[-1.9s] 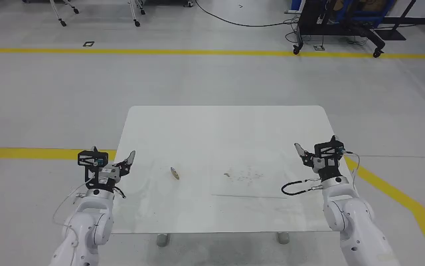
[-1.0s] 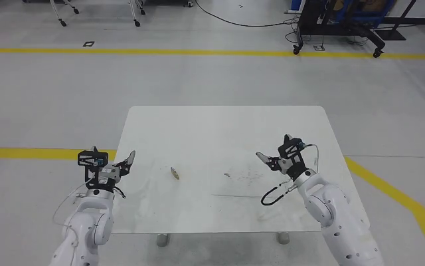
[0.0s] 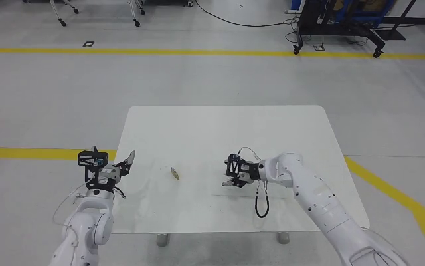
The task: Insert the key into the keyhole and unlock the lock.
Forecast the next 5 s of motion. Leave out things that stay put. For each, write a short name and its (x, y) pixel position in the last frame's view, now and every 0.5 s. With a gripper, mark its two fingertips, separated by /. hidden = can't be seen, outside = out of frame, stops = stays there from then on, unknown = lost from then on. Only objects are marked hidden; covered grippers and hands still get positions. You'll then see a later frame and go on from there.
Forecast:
small metal key: hidden hidden (227, 165) (232, 166) (235, 166) (236, 166) (241, 162) (243, 158) (237, 156) (235, 153) (233, 150)
robot's left gripper: (96, 148)/(138, 153) (96, 148)/(139, 153) (96, 148)/(139, 153) (138, 141)/(174, 157) (190, 138)/(216, 166) (204, 143)/(224, 172) (209, 143)/(228, 170) (203, 130)/(228, 155) (199, 126)/(206, 138) (208, 132)/(212, 143) (227, 144)/(224, 149)
robot's right gripper: (223, 187)/(227, 162) (224, 175)/(224, 174) (226, 166)/(226, 166) (230, 162)/(230, 162) (236, 164)/(236, 164) (235, 164)/(235, 164) (240, 160)/(240, 160) (243, 156)/(243, 156) (239, 151)/(239, 151) (238, 149)/(238, 148) (238, 145)/(238, 145)

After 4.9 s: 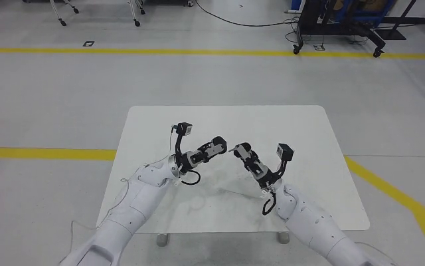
small metal key: (233, 150) (235, 150) (235, 150) (234, 149) (234, 152) (237, 164) (239, 170) (240, 171) (249, 166) (262, 159) (262, 159)
robot's left gripper: (225, 142)/(219, 148) (231, 147)/(230, 151) (233, 151)/(233, 151) (231, 148)/(231, 148) (233, 151)/(233, 151) (235, 165)/(235, 166) (236, 168)/(237, 169) (236, 169)/(236, 169) (232, 163)/(236, 170) (201, 141)/(215, 159) (153, 147)/(176, 161)
robot's right gripper: (237, 145)/(237, 145) (239, 145)/(239, 145) (238, 146)/(238, 146) (237, 150)/(236, 148) (240, 160)/(238, 151) (243, 174)/(242, 162) (238, 170)/(238, 168) (239, 170)/(239, 170) (252, 166)/(252, 166) (264, 159)/(264, 159) (264, 159)/(264, 159)

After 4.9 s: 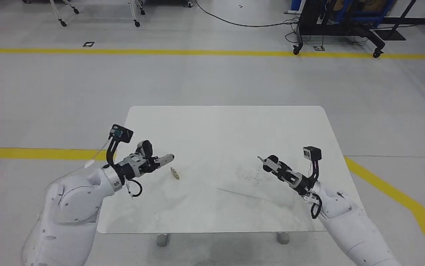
small metal key: (262, 159) (262, 159) (262, 159) (262, 159) (262, 159) (262, 159) (262, 159) (253, 143) (234, 134) (223, 133) (223, 136)
brass padlock: (175, 173) hidden hidden (175, 173) (177, 173) (178, 174) (185, 147) (203, 142) (213, 150) (217, 150) (214, 146)
robot's left gripper: (151, 146)/(175, 158) (144, 165)/(176, 181) (159, 170)/(190, 174) (162, 170)/(185, 169) (169, 170)/(185, 169) (175, 171)/(176, 171) (185, 147)/(185, 147) (201, 141)/(202, 141) (212, 149)/(212, 149) (217, 148)/(217, 148) (212, 140)/(212, 140)
robot's right gripper: (264, 159)/(264, 159) (264, 159)/(264, 159) (264, 159)/(264, 159) (264, 159)/(264, 159) (264, 159)/(264, 159) (264, 159)/(264, 159) (264, 159)/(264, 159) (255, 143)/(255, 143) (237, 133)/(237, 133) (225, 131)/(225, 131) (223, 138)/(223, 138)

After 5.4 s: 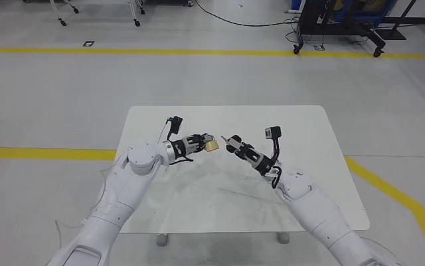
small metal key: (225, 139) (234, 148) (230, 155) (227, 151) (228, 148) (226, 144) (222, 140) (221, 141) (219, 142) (218, 142) (223, 141)
brass padlock: (211, 143) (216, 140) (218, 139) (220, 140) (222, 141) (220, 138) (217, 134) stops
robot's left gripper: (213, 138)/(213, 138) (218, 134)/(218, 134) (220, 133)/(220, 133) (223, 136)/(223, 135) (224, 137)/(224, 136) (221, 133)/(221, 133) (218, 128)/(218, 127) (219, 128)/(219, 127) (220, 128)/(220, 128) stops
robot's right gripper: (228, 139)/(228, 139) (237, 147)/(237, 147) (232, 153)/(232, 154) (230, 149)/(229, 149) (230, 147)/(230, 147) (229, 143)/(228, 148) (225, 147)/(225, 147) (228, 138)/(220, 147) (221, 141)/(221, 141) stops

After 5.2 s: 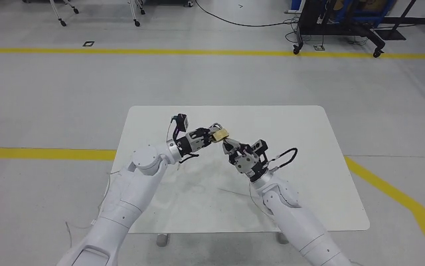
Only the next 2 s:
small metal key: (224, 140) (228, 141) (237, 173) (232, 185) (225, 184)
brass padlock: (220, 133) (221, 136) (234, 165) (232, 178) (228, 176)
robot's left gripper: (221, 129)/(221, 129) (221, 130)/(221, 129) (234, 157)/(234, 157) (230, 171)/(245, 168) (197, 109)/(226, 113)
robot's right gripper: (226, 137)/(226, 137) (237, 135)/(229, 141) (301, 131)/(269, 147) (301, 130)/(268, 147) (386, 113)/(332, 118)

